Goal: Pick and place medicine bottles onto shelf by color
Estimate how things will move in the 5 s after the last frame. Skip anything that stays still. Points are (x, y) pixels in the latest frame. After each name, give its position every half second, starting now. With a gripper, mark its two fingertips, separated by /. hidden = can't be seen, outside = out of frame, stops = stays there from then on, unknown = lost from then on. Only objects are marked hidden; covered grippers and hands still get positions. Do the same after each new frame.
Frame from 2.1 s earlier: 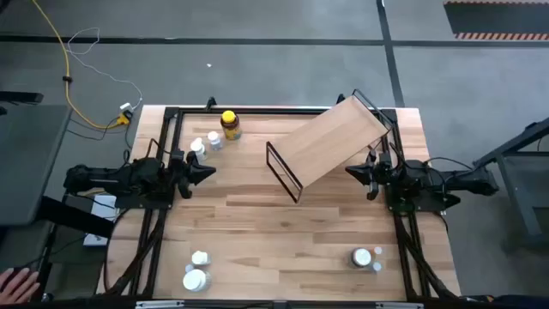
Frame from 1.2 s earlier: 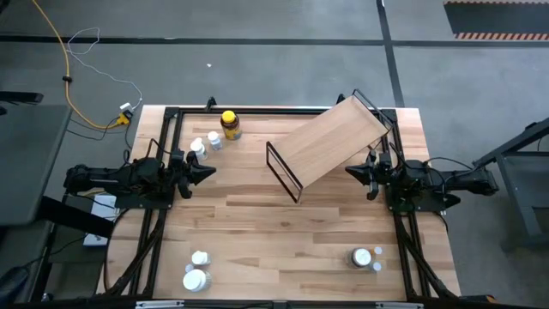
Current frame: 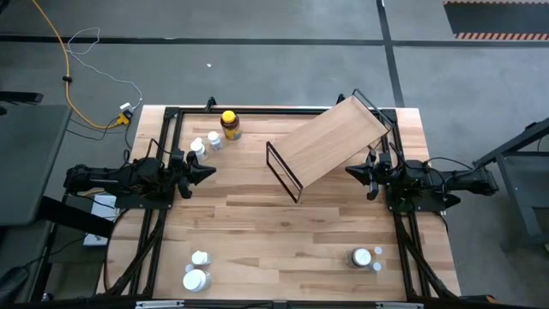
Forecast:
robot's left gripper: (216, 170)/(216, 170) (216, 170)/(216, 170) (215, 168)/(215, 168) (204, 147)/(204, 147) (200, 130)/(200, 130) (184, 133)/(193, 138) (189, 139)/(204, 145) (188, 143)/(202, 149) (190, 143)/(204, 149) (191, 144)/(205, 150) (191, 148)/(199, 152)

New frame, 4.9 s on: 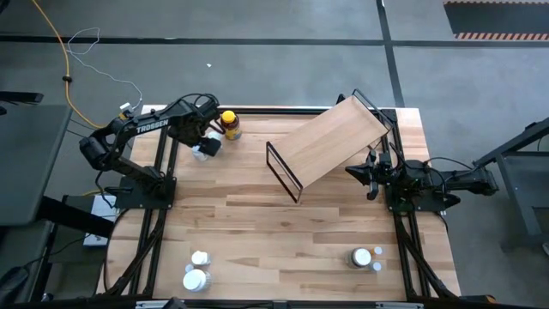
white medicine bottle: (200, 152) (189, 151) (228, 130) (275, 137) (281, 141) (282, 142) (286, 141) stops
robot's left gripper: (193, 146)/(202, 150) (183, 145)/(192, 151) (221, 124)/(228, 132) (269, 133)/(273, 144) (275, 132)/(278, 144) (272, 133)/(274, 146) (276, 131)/(279, 145) (271, 115)/(275, 128) (245, 107)/(245, 107) (218, 138)/(218, 138) (212, 139)/(212, 139)
robot's right gripper: (345, 169)/(345, 169) (345, 169)/(345, 169) (345, 169)/(345, 169) (345, 169)/(345, 169) (345, 169)/(345, 169) (345, 169)/(345, 169) (345, 169)/(345, 169) (345, 169)/(345, 169) (345, 169)/(345, 169) (345, 169)/(345, 169) (367, 143)/(367, 143)

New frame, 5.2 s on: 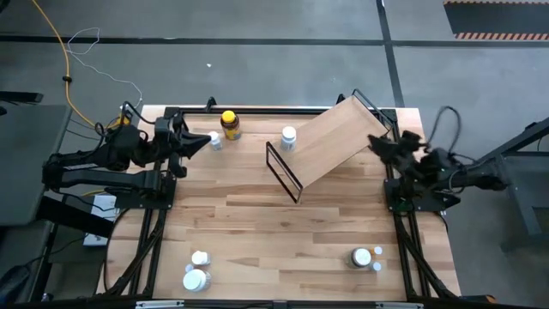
robot's right gripper: (364, 137)/(364, 137) (312, 135)/(312, 135) (293, 135)/(293, 135) (289, 137)/(289, 137) (286, 137)/(286, 137) (309, 151)/(309, 151) (320, 188)/(320, 188) (367, 239)/(374, 232) (385, 259)/(387, 246) (378, 259)/(382, 247) (377, 255)/(380, 243)

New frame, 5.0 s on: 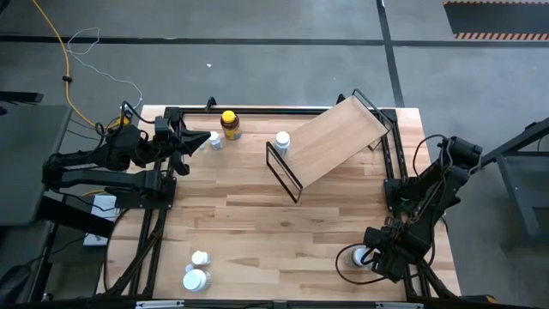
small orange pill bottle: hidden hidden hidden hidden (361, 227) (328, 185) (309, 159) hidden hidden hidden hidden
robot's right gripper: (377, 255)/(380, 243) (376, 254)/(380, 243) (377, 252)/(380, 245) (380, 253)/(382, 247) (365, 230)/(367, 225) (329, 180)/(331, 174) (304, 162)/(308, 157) (300, 162)/(306, 159) (299, 161)/(305, 158) (295, 160)/(304, 156) (293, 161)/(302, 156)

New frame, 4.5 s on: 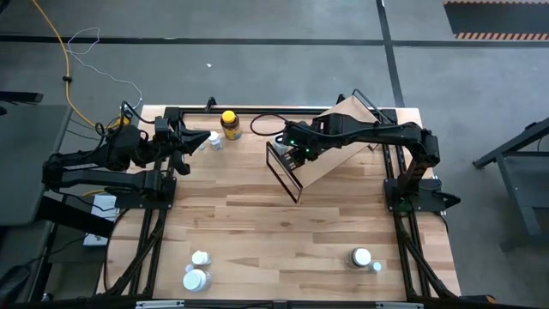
robot's right gripper: (295, 160)/(303, 155) (294, 161)/(302, 156) (298, 161)/(307, 155) (309, 151)/(317, 144) (315, 160)/(315, 160) (302, 163)/(302, 163) (298, 162)/(298, 162) (311, 164)/(311, 164) (335, 194)/(335, 194) (338, 209)/(342, 206) (339, 215)/(345, 211)

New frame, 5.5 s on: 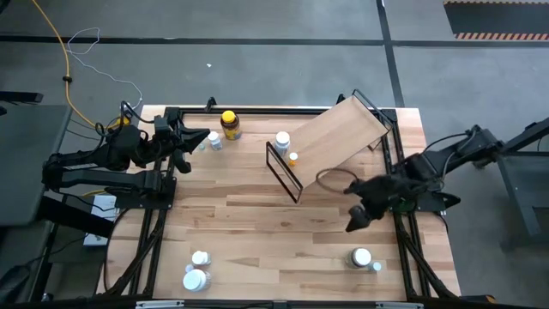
green bottle with white cap: (359, 257) hidden hidden hidden hidden hidden hidden hidden (309, 136) stops
robot's right gripper: (348, 232)/(358, 226) (355, 254)/(371, 245) (351, 263)/(370, 259) (354, 260)/(374, 257) (354, 256)/(374, 254) (355, 258)/(373, 256) (359, 257)/(371, 254) (324, 193)/(332, 185) (321, 138)/(331, 131) (313, 137)/(323, 132) (308, 137)/(319, 133)

